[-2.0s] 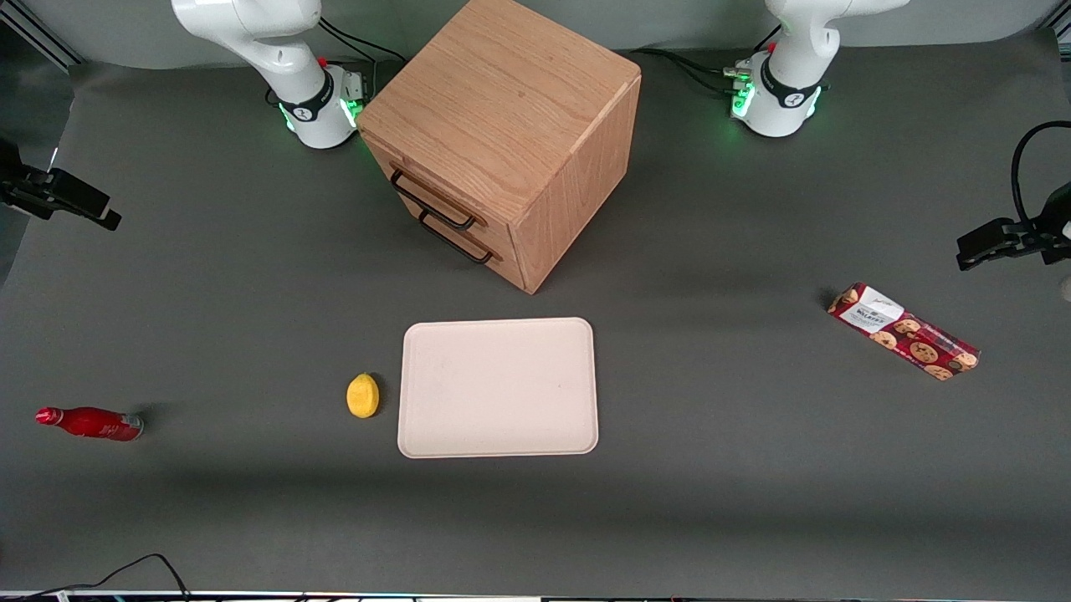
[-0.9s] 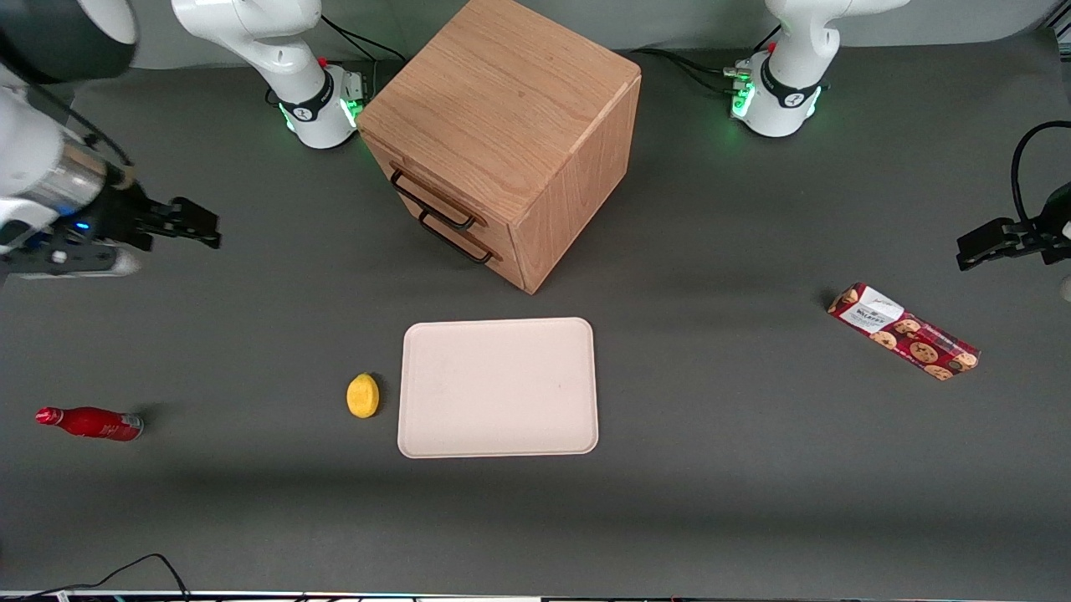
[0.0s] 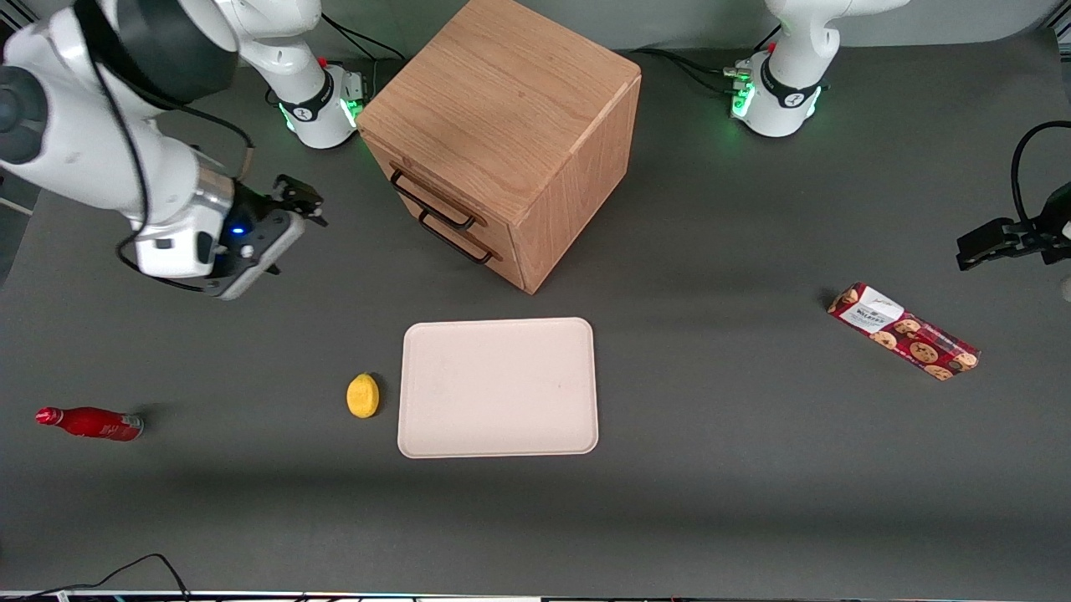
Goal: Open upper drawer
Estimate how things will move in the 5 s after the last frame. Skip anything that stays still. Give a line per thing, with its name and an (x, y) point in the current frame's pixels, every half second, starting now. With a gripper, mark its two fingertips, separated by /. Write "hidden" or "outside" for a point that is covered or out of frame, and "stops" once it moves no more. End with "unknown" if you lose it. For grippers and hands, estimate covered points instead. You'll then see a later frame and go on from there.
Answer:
wooden upper drawer with black handle: (482, 147) (482, 147) (482, 147) (482, 147) (482, 147) (482, 147) (482, 147) (481, 150) (469, 162) (453, 180) (440, 195)
gripper: (276, 268)/(320, 225) (339, 265)/(376, 219) (383, 259)/(414, 213) (393, 249)/(422, 206) (397, 245)/(425, 203) (405, 243)/(433, 202) (407, 249)/(435, 208) (407, 257)/(436, 217) (390, 276)/(421, 238) (368, 295)/(401, 257) (354, 307)/(388, 269)

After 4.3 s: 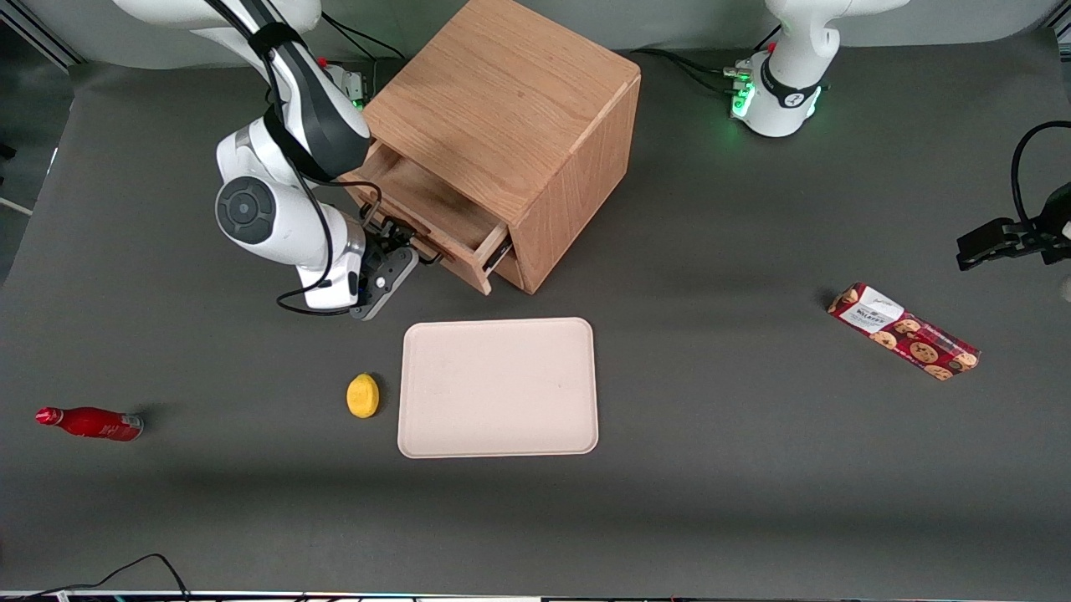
wooden upper drawer with black handle: (457, 176) (444, 190) (431, 205) (418, 219) (407, 232) (402, 238) stops
gripper: (375, 290)/(407, 251) (358, 304)/(393, 266) (339, 318)/(375, 280) (316, 334)/(352, 295) (298, 345)/(334, 306) (290, 352)/(326, 313) (278, 357)/(315, 318) (278, 358)/(315, 318) (273, 354)/(309, 313) (264, 343)/(300, 301) (213, 334)/(260, 290)

